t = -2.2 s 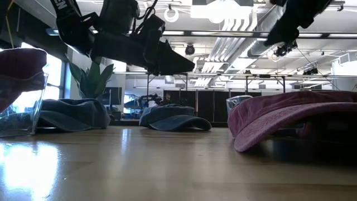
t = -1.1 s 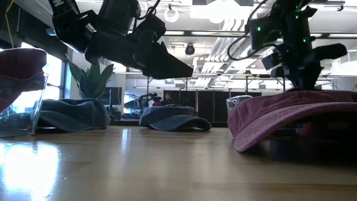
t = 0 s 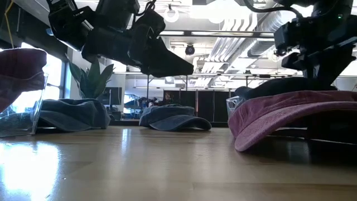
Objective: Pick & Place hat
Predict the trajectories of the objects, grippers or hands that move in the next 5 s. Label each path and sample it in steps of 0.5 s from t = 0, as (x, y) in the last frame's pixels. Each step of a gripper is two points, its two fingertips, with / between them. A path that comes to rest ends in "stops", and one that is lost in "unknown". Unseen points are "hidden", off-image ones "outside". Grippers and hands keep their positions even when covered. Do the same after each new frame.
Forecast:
blue denim cap: (287, 104) (287, 105) (288, 108) (266, 79) (251, 55) (283, 77) (287, 88) (288, 96) (289, 100) stops
maroon cap: (301, 118) (301, 118) (301, 119) (293, 118) stops
robot's right gripper: (316, 97)/(312, 98) (324, 82)/(304, 84) (314, 101)/(310, 101) (267, 52)/(267, 52) (260, 30)/(261, 30) (271, 55)/(272, 55) (276, 67)/(277, 67) (278, 76)/(280, 76) (271, 67)/(280, 66) (269, 69)/(272, 68) (279, 64)/(279, 65)

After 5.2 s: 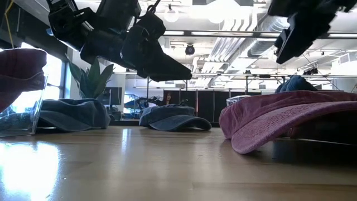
maroon cap: (293, 118) (293, 118) (292, 119) (291, 120) (289, 120) (288, 120) (293, 121) (271, 115) (239, 78) (237, 70) (235, 58)
robot's left gripper: (192, 77)/(191, 73) (192, 77)/(191, 73) (192, 77)/(191, 73) (192, 77)/(190, 73) (191, 72)/(189, 68) (191, 72)/(190, 69) (191, 72)/(190, 69) (191, 71)/(189, 68) (184, 24)/(183, 21) outside outside
robot's right gripper: (281, 61)/(279, 63) (294, 67)/(276, 76) (296, 105)/(276, 102) (282, 122)/(279, 120) (266, 65)/(264, 65) (292, 102)/(273, 102) (295, 133)/(286, 130) (259, 98)/(259, 97) (235, 26)/(235, 26) (251, 64)/(251, 64) (214, 9)/(214, 9)

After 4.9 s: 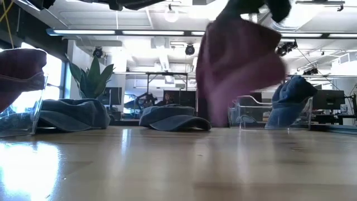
maroon cap: (237, 64) (228, 85) (223, 119) (225, 119) (235, 116) (258, 110) (276, 106) (279, 112) (282, 118) stops
robot's left gripper: outside outside (177, 1)/outside (178, 43)/(176, 37) (177, 56)/(176, 52) (191, 88)/(194, 88) (217, 121)/(219, 123) (224, 90)/(225, 93) (221, 75)/(223, 76) (229, 82)/(226, 85) (284, 77)/(281, 90)
robot's right gripper: (218, 18)/(218, 18) (252, 83)/(252, 83) (276, 88)/(258, 91) (234, 122)/(229, 123) (236, 109)/(236, 109) (278, 78)/(277, 79) (313, 70)/(312, 71) (296, 94)/(296, 94) (280, 90)/(281, 90) (325, 62)/(308, 67) outside/(337, 89)

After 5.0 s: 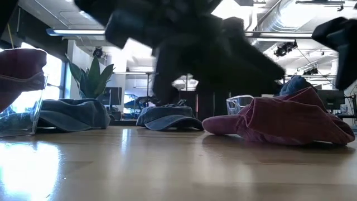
maroon cap: (282, 119) (278, 122) (273, 121) (269, 120) (235, 84) (214, 63) (220, 74) (229, 77) (230, 76) (212, 69) (148, 34)
robot's left gripper: (284, 77)/(281, 90) (236, 126)/(226, 138) (223, 126)/(211, 135) (209, 120)/(200, 130) (180, 50)/(179, 52) outside (224, 1)/(220, 6) (236, 4)/(226, 3) outside outside outside
robot's right gripper: outside/(337, 89) (320, 146)/(293, 137) (354, 103)/(314, 93) (318, 141)/(312, 138) (292, 73)/(291, 73) (250, 11)/(250, 11) (232, 1)/(232, 1) outside outside outside/(247, 3) (259, 31)/(243, 42)

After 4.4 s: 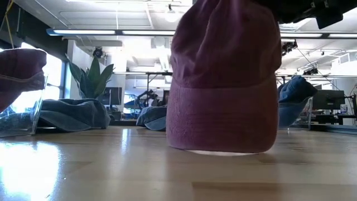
maroon cap: (224, 76) (161, 41) (98, 6) hidden (6, 11) (9, 40) (12, 54) (11, 52) (11, 59) stops
robot's left gripper: outside outside outside outside outside outside (6, 39)/outside outside outside outside (130, 23)/(129, 23)
robot's right gripper: outside (255, 32)/(241, 42) (262, 28)/(246, 39) (259, 24)/(244, 36) (259, 24)/(243, 36) (260, 24)/(244, 36) (258, 25)/(243, 36) (258, 25)/(243, 36) (258, 25)/(243, 36) (247, 35)/(235, 43) (202, 97)/(199, 91)

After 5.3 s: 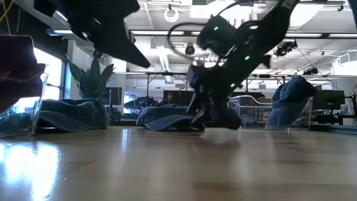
blue denim cap: (169, 118) (167, 119) (214, 52) (229, 52) (205, 108) (202, 102) (205, 94) (229, 91) (266, 96) (274, 93) (287, 95)
robot's left gripper: (149, 64)/(149, 64) (149, 68)/(149, 68) (136, 17)/(136, 17) outside (137, 13)/(137, 13) (135, 14)/(135, 14) (134, 14)/(134, 14) (137, 9)/(137, 9) (171, 13)/(171, 13) (187, 78)/(178, 73) (224, 115)/(206, 123)
robot's right gripper: (192, 124)/(188, 114) (184, 116)/(184, 113) (211, 52)/(211, 52) (233, 53)/(233, 54) (225, 87)/(225, 91) (264, 56)/(244, 62) (247, 91)/(226, 91) (225, 55)/(224, 56) (280, 104)/(277, 108) (303, 67)/(295, 78) outside

